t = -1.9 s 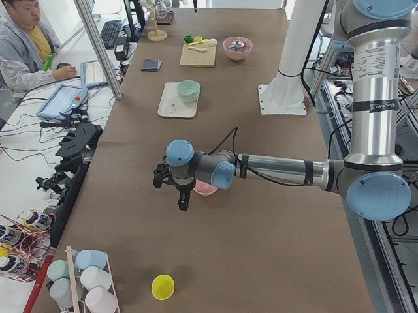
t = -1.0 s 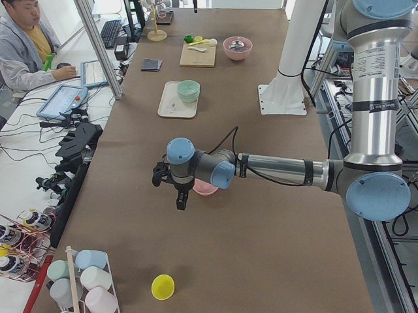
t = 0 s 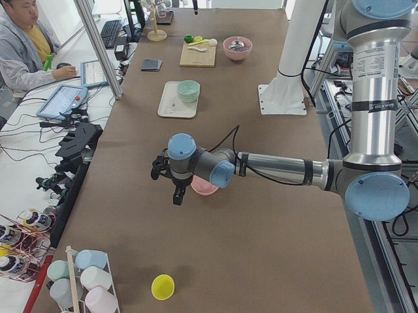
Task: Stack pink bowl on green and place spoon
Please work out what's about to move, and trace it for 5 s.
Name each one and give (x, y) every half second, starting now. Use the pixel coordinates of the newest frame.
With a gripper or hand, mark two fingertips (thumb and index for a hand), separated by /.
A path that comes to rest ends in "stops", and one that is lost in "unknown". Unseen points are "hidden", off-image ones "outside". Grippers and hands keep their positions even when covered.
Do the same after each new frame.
small pink bowl: (205, 185) (205, 185) (205, 185) (205, 184) (205, 184) (205, 182) (204, 178) (203, 175) (194, 126) (191, 99) (191, 82)
left gripper: (176, 205)/(178, 202) (178, 207)/(180, 203) (185, 202)/(188, 199) (192, 197)/(194, 194) (196, 196)/(197, 192) (197, 193)/(198, 190) (197, 191)/(198, 188) (197, 188)/(198, 185) (189, 138)/(190, 135) (188, 110)/(189, 107) (190, 90)/(190, 88)
right gripper: (195, 14)/(197, 14) (195, 15)/(197, 15) (195, 18)/(197, 18) (194, 19)/(196, 19) (194, 20)/(196, 20) (194, 20)/(196, 20) (194, 20)/(196, 20) (194, 20)/(196, 20) (192, 32)/(194, 32) (194, 40)/(196, 40) (196, 47)/(198, 47)

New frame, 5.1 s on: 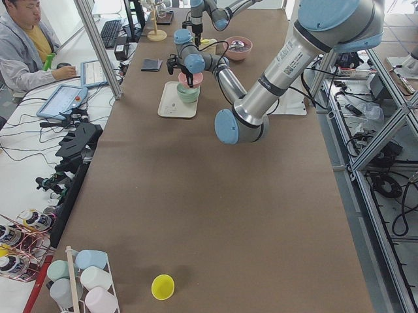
white spoon: (197, 49) (197, 49) (196, 49) (195, 49) (192, 58) (189, 71) (190, 76) (190, 81) stops
left gripper: (190, 87)/(191, 85) (189, 88)/(189, 85) (186, 92)/(186, 88) (181, 97)/(183, 94) (181, 115)/(182, 112) (182, 136)/(183, 133) (181, 140)/(183, 137) (181, 144)/(182, 141) (179, 164)/(181, 161) (177, 197)/(179, 193) (175, 216)/(178, 212)
right gripper: (197, 48)/(199, 48) (197, 49)/(199, 49) (195, 50)/(197, 49) (193, 50)/(195, 49) (191, 59)/(193, 58) (189, 71)/(191, 70) (188, 68)/(192, 66) (186, 66)/(194, 62) (189, 52)/(195, 49) (194, 30)/(197, 29) (198, 20)/(200, 20)
human hand: (71, 68)/(76, 68) (71, 68)/(76, 68) (71, 68)/(76, 68) (71, 68)/(76, 68) (71, 68)/(76, 68) (70, 67)/(76, 68) (60, 60)/(66, 62) (51, 53)/(57, 56) (46, 53)/(53, 55) (43, 57)/(52, 57) (43, 60)/(52, 59)

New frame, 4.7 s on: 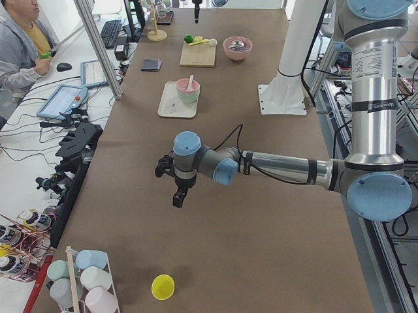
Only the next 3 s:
left gripper: (176, 207)/(179, 204) (175, 220)/(178, 216) (174, 223)/(177, 219) (174, 220)/(176, 216) (173, 217)/(175, 214) (174, 219)/(176, 215) (175, 220)/(177, 217)

